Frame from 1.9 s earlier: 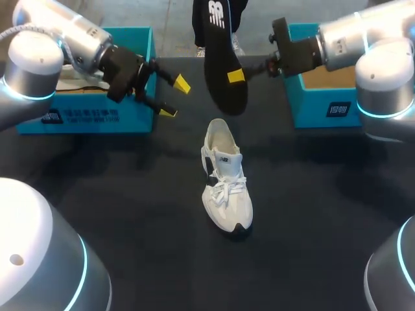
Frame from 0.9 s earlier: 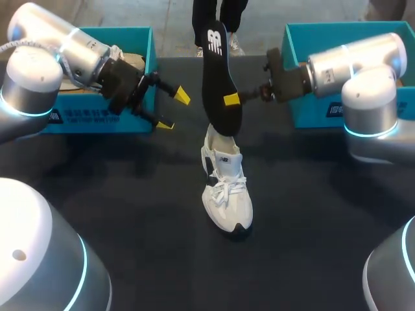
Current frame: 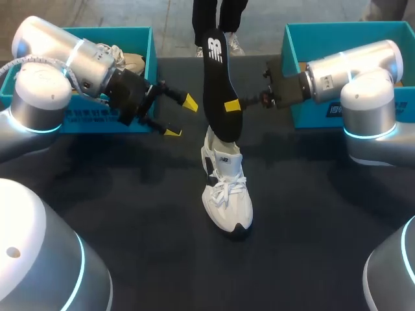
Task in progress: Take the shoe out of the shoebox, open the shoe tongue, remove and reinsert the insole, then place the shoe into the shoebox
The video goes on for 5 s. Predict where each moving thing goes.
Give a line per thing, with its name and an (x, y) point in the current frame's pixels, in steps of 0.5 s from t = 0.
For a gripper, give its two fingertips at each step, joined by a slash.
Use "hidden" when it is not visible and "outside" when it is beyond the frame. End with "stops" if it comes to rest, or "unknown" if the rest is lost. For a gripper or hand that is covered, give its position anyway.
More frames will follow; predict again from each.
black insole with white logo: (221, 87) (220, 91) (221, 93) (221, 94) (221, 94) (222, 93) (220, 94) (217, 97) (214, 99) (214, 103) (215, 109)
robot's left gripper: (195, 109)/(181, 131) (204, 110)/(190, 133) (207, 107)/(193, 128) (206, 107)/(192, 128) (205, 108)/(191, 130) (203, 108)/(190, 130) (202, 108)/(188, 129) (196, 107)/(183, 128) stops
robot's right gripper: (225, 107)/(226, 107) (225, 110)/(225, 109) (225, 111)/(226, 111) (225, 111)/(225, 111) (225, 110)/(225, 110) (225, 112)/(225, 112) (222, 109)/(222, 109) (218, 110)/(218, 110) (218, 117)/(218, 116) (219, 124)/(219, 123) (219, 128)/(219, 128)

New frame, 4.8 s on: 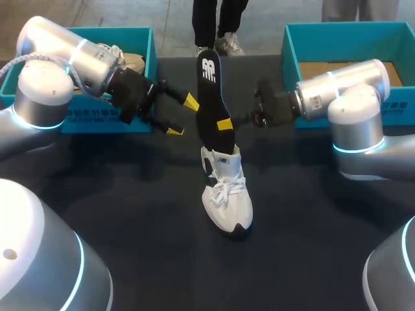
black insole with white logo: (214, 106) (216, 113) (217, 117) (216, 116) (217, 115) (218, 116) (217, 117) (217, 118) stops
robot's left gripper: (197, 109)/(183, 130) (197, 108)/(183, 129) (199, 107)/(184, 128) (202, 100)/(185, 122) (201, 99)/(184, 121) (202, 99)/(185, 121) (202, 100)/(184, 122) (203, 101)/(185, 124) stops
robot's right gripper: (218, 126)/(218, 126) (219, 134)/(219, 134) (221, 138)/(221, 138) (220, 136)/(220, 136) (219, 133)/(219, 130) (218, 128)/(218, 127) (217, 133)/(217, 133) (217, 135)/(218, 135) (218, 132)/(218, 132) (217, 137)/(217, 137) (217, 138)/(217, 136)

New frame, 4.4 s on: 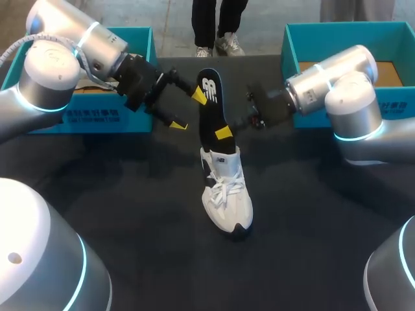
black insole with white logo: (216, 121) (217, 121) (218, 121) (219, 121) (219, 125) (220, 126) (221, 127) (221, 128) (221, 134) stops
robot's right gripper: (217, 136)/(217, 136) (217, 138)/(217, 138) (215, 138)/(215, 137) (213, 141)/(213, 141) (213, 146)/(213, 146) (211, 147)/(211, 146) (214, 138)/(213, 136) (215, 141)/(215, 141) (214, 150)/(214, 150) (212, 145)/(212, 144) (214, 140)/(214, 138)

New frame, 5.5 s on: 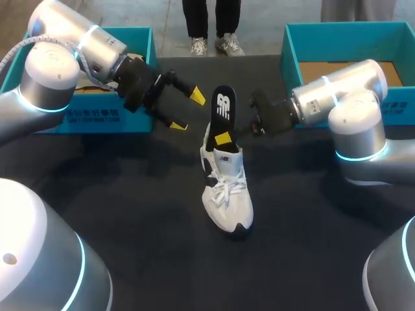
black insole with white logo: (222, 136) (222, 139) (222, 140) (222, 142) (222, 145) (222, 150) (223, 153) (222, 153) (222, 156) (222, 161) (223, 163)
robot's right gripper: (217, 141)/(217, 141) (216, 145)/(216, 145) (214, 150)/(214, 149) (215, 141)/(215, 140) (216, 139)/(216, 139) (216, 147)/(216, 147) (215, 146)/(216, 146) (219, 138)/(219, 137) (218, 140)/(219, 140) (218, 148)/(218, 148) (217, 143)/(217, 143)

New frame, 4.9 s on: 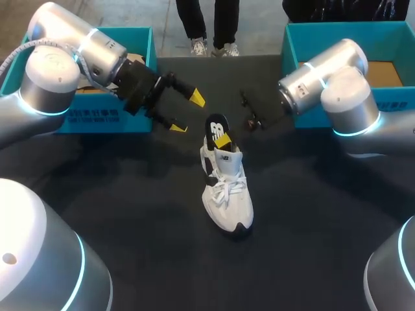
black insole with white logo: (223, 163) (223, 163) (223, 168) (223, 173) (224, 172) (224, 172) (224, 175) stops
robot's right gripper: (217, 145)/(217, 145) (219, 136)/(220, 136) (219, 142)/(219, 142) (217, 148)/(218, 148) (218, 140)/(219, 140) (220, 137)/(220, 137) (215, 142)/(215, 142) (216, 145)/(216, 145) (214, 139)/(215, 139) (215, 131)/(217, 130) (218, 120)/(218, 120)

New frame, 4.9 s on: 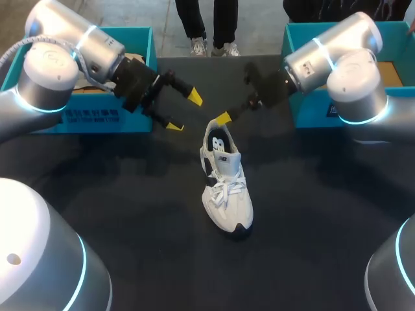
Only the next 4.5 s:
robot's left gripper: (200, 104)/(183, 126) (198, 103)/(180, 125) (195, 102)/(177, 124) (179, 89)/(160, 111) (157, 77)/(136, 100) (139, 66)/(118, 90) (126, 63)/(106, 86) stops
robot's right gripper: (218, 123)/(219, 122) (221, 120)/(221, 120) (223, 121)/(223, 121) (218, 123)/(218, 123) (213, 124)/(213, 124) (214, 128)/(214, 128) (213, 136)/(213, 136) (213, 134)/(213, 134) (218, 144)/(218, 144) (222, 152)/(222, 152)

